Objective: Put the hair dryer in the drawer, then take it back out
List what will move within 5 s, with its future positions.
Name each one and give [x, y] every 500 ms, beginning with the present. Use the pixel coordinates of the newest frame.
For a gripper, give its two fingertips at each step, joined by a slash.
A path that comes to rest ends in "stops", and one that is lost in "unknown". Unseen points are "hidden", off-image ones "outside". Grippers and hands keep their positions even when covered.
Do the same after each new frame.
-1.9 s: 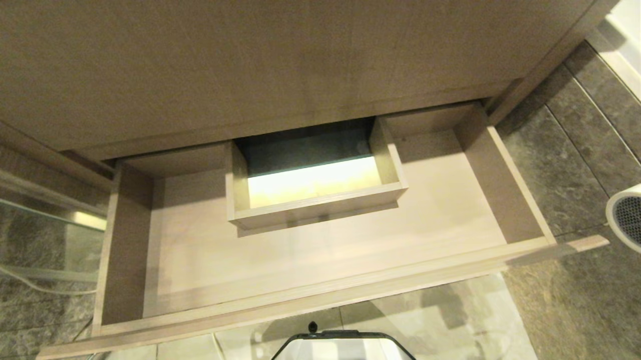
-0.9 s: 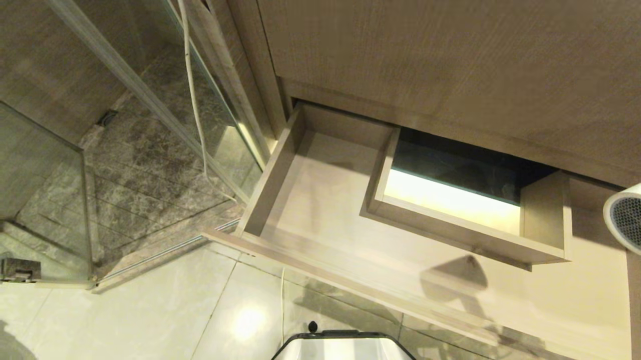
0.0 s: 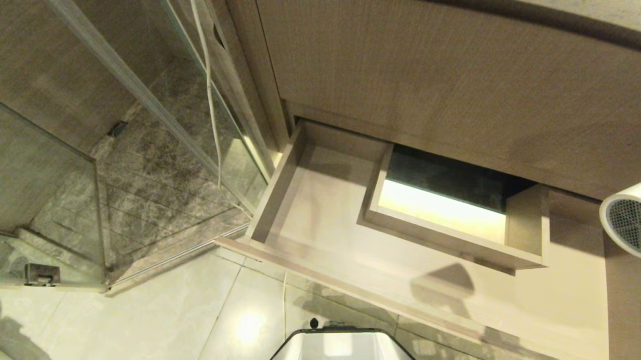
white hair dryer: [626, 219] [630, 218] [630, 214] [631, 210] [631, 207] [632, 205] [630, 208] [631, 207] [617, 196] [568, 149] [507, 108]
light wooden drawer: [433, 246] [429, 251] [424, 254] [419, 257] [415, 260] [413, 263] [415, 272] [416, 287] [419, 298] stops
robot's right gripper: outside outside outside outside outside outside outside outside outside outside [527, 127]/[540, 102]

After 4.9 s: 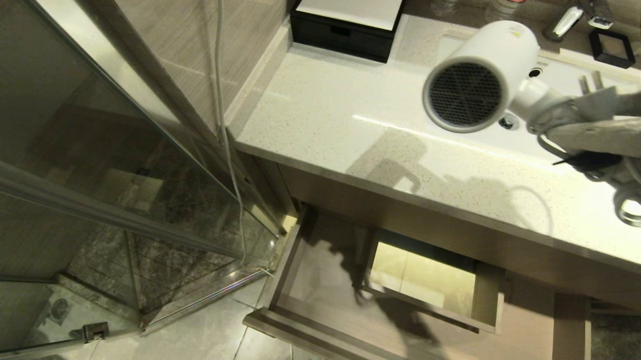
white hair dryer: [526, 108] [404, 109] [360, 107] [348, 105] [351, 104] [353, 103] [355, 102] [357, 101] [358, 86] [358, 70] [356, 49]
light wooden drawer: [419, 298] [419, 298] [419, 298] [419, 298] [419, 298] [419, 298] [419, 298] [419, 298] [418, 289] [417, 280] [414, 264]
robot's right gripper: [555, 134]/[567, 108] [412, 123]/[425, 101] [366, 120]/[381, 102] [350, 117]/[365, 101] [349, 110]/[365, 95] [355, 116]/[371, 100] [363, 109]/[395, 81] [397, 81]/[431, 55] [511, 85]/[512, 84] outside outside

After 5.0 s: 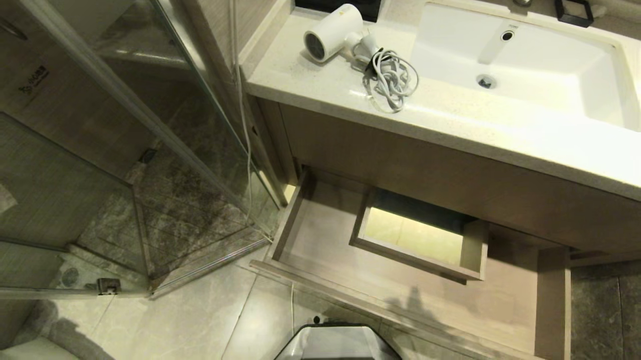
white hair dryer: [356, 49] [353, 32] [361, 22] [373, 17] [385, 11] [395, 4] hidden hidden hidden hidden hidden
light wooden drawer: [414, 264] [412, 245] [413, 236] [416, 232] [419, 227] [423, 224] [429, 219] [435, 222] [435, 228] [436, 233] [413, 234]

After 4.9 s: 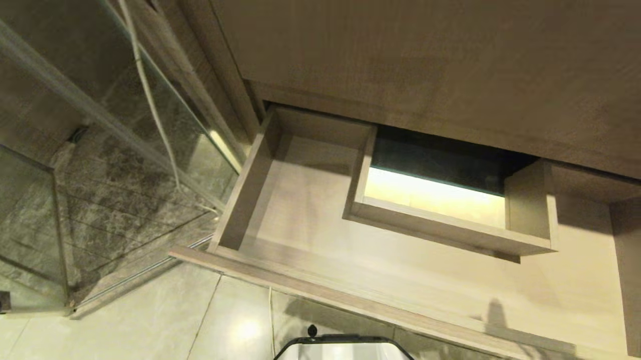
light wooden drawer: [421, 235] [362, 226] [330, 232] [325, 233] [325, 233] [325, 233] [323, 222] [315, 195] [309, 168] [306, 151] [306, 148]
robot's right gripper: outside outside outside outside outside [619, 310]/[620, 309] [582, 262]/[583, 261] [562, 174]/[564, 173] [574, 182]/[575, 182] [605, 250]/[607, 249] outside

